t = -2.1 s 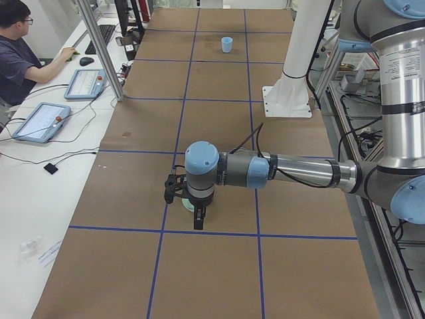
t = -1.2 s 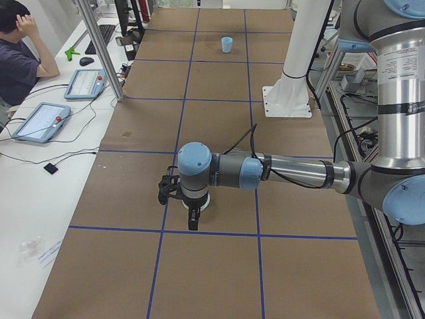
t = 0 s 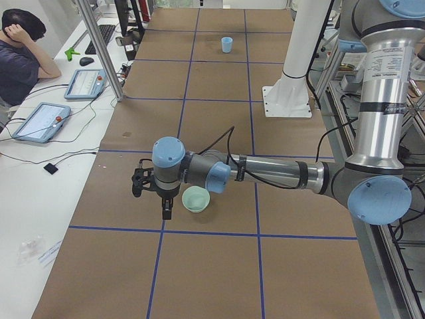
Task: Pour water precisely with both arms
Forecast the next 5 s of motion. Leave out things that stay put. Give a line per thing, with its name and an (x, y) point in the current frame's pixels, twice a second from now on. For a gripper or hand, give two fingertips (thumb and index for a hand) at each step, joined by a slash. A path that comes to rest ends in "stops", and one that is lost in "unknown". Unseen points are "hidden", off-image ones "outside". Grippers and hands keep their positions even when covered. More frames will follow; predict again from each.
pale green bowl: (196, 199) (196, 199) (196, 199) (196, 199) (196, 200) (196, 201) (196, 201) (186, 169) (176, 136) (186, 106) (191, 96)
person's hand: (10, 34)/(6, 28) (17, 31)/(14, 25) (24, 29)/(22, 23) (32, 27)/(30, 20) (30, 27)/(29, 21) (28, 28)/(27, 22) (27, 29)/(25, 23) (30, 30)/(28, 24) (33, 30)/(30, 26) (32, 27)/(28, 22) (31, 25)/(27, 18)
robot's left gripper: (167, 216)/(168, 193) (173, 212)/(174, 192) (183, 213)/(184, 194) (189, 219)/(191, 200) (194, 224)/(196, 206) (197, 219)/(197, 213) (197, 215)/(197, 215) (193, 203)/(193, 203) (177, 151)/(177, 150) (190, 111)/(189, 110) (197, 98)/(197, 98)

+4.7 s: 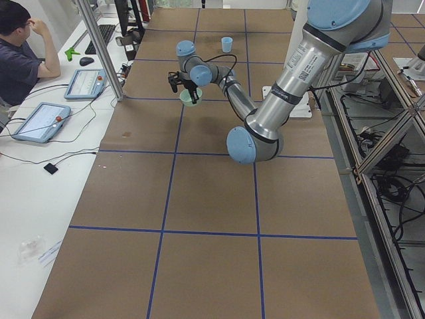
person's hand: (31, 26)/(27, 21) (31, 25)/(26, 17) (30, 24)/(25, 14) (29, 23)/(25, 11) (31, 22)/(27, 11) (32, 22)/(30, 11) stops
robot's left gripper: (194, 104)/(194, 104) (197, 97)/(197, 97) (197, 98)/(197, 97) (196, 100)/(196, 99) (197, 102)/(194, 97) (192, 95)/(186, 83) (191, 95)/(186, 83) (190, 96)/(185, 84) stops
robot's right gripper: (203, 8)/(203, 3) (203, 9)/(203, 3) (203, 9)/(203, 4) (203, 9)/(203, 4) (203, 9)/(203, 4) (206, 7)/(206, 2) (217, 12)/(218, 5) (227, 17)/(230, 9) (232, 30)/(236, 21) (234, 40)/(238, 31) (234, 46)/(238, 38)

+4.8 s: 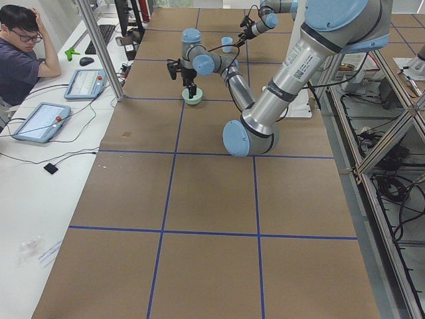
person's hand: (34, 19)/(31, 9) (34, 19)/(32, 9) (35, 19)/(32, 11) (36, 22)/(39, 18) (38, 24)/(46, 25) (38, 26)/(50, 29) (35, 27)/(47, 28) (32, 28)/(45, 28) stops
robot's right gripper: (234, 45)/(238, 36) (233, 47)/(237, 39) (231, 48)/(235, 40) (230, 49)/(234, 42) (228, 49)/(233, 41) (225, 48)/(230, 40) stops

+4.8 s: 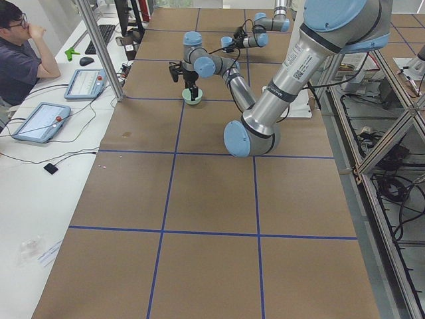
light blue cup: (226, 44) (225, 42) (223, 40) (219, 39) (212, 41) (205, 44) (200, 51) (200, 60) (200, 67) (201, 71) (202, 75)
person's hand: (31, 29)/(45, 30) (30, 29)/(45, 30) (30, 29)/(45, 31) (30, 29)/(45, 31) (29, 29)/(45, 31) (29, 29)/(45, 31) (30, 29)/(46, 31) (29, 30)/(44, 32) (30, 31)/(40, 32) (30, 32)/(35, 30) (30, 34)/(29, 29)
robot's left gripper: (193, 101)/(188, 90) (193, 101)/(188, 90) (193, 101)/(188, 90) (193, 101)/(188, 89) (193, 101)/(188, 89) (191, 99)/(186, 88) (184, 105)/(182, 93) (175, 118)/(176, 106) (170, 127)/(174, 115) (169, 130)/(172, 118) (169, 132)/(172, 119)
robot's right gripper: (222, 49)/(228, 41) (222, 48)/(227, 40) (221, 47)/(226, 40) (216, 44)/(219, 38) (209, 45)/(210, 39) (203, 51)/(200, 44) (201, 65)/(196, 59) (204, 71)/(197, 65) (204, 78)/(198, 72) (205, 82)/(198, 76) (209, 84)/(202, 78)

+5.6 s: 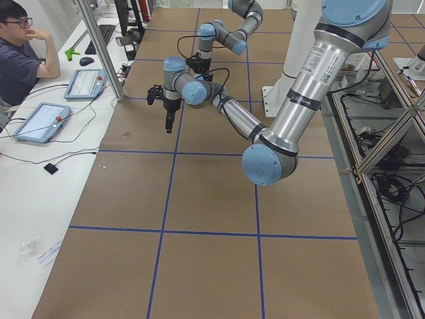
light blue cup: (200, 78) (197, 80) (197, 80) (196, 77) (194, 66) (192, 55) (198, 47) (206, 40) (213, 37) (218, 37) (221, 35)
robot's right gripper: (207, 87)/(199, 81) (206, 89)/(199, 83) (208, 88)/(201, 82) (206, 86)/(199, 81) (199, 82)/(192, 77) (192, 64)/(188, 59) (196, 43)/(197, 36) (203, 38)/(206, 33) (210, 39)/(213, 34) (215, 39)/(218, 34) (217, 39)/(220, 33)

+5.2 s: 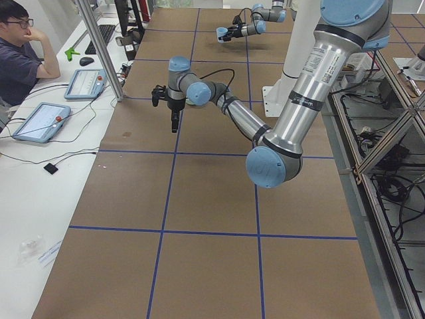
robot's left gripper: (174, 133)/(175, 120) (175, 132)/(175, 119) (175, 133)/(176, 120) (176, 133)/(176, 120) (176, 133)/(176, 120) (176, 133)/(176, 120) (176, 133)/(176, 119) (176, 132)/(177, 118) (176, 131)/(177, 118) (177, 130)/(178, 117) (188, 110)/(187, 98)
robot's right gripper: (218, 38)/(221, 33) (220, 39)/(222, 33) (222, 40)/(224, 34) (223, 39)/(225, 34) (223, 40)/(226, 32) (223, 38)/(225, 31) (223, 35)/(225, 28) (222, 29)/(224, 21) (216, 20)/(219, 11) (211, 16)/(211, 5) (208, 11)/(206, 2)

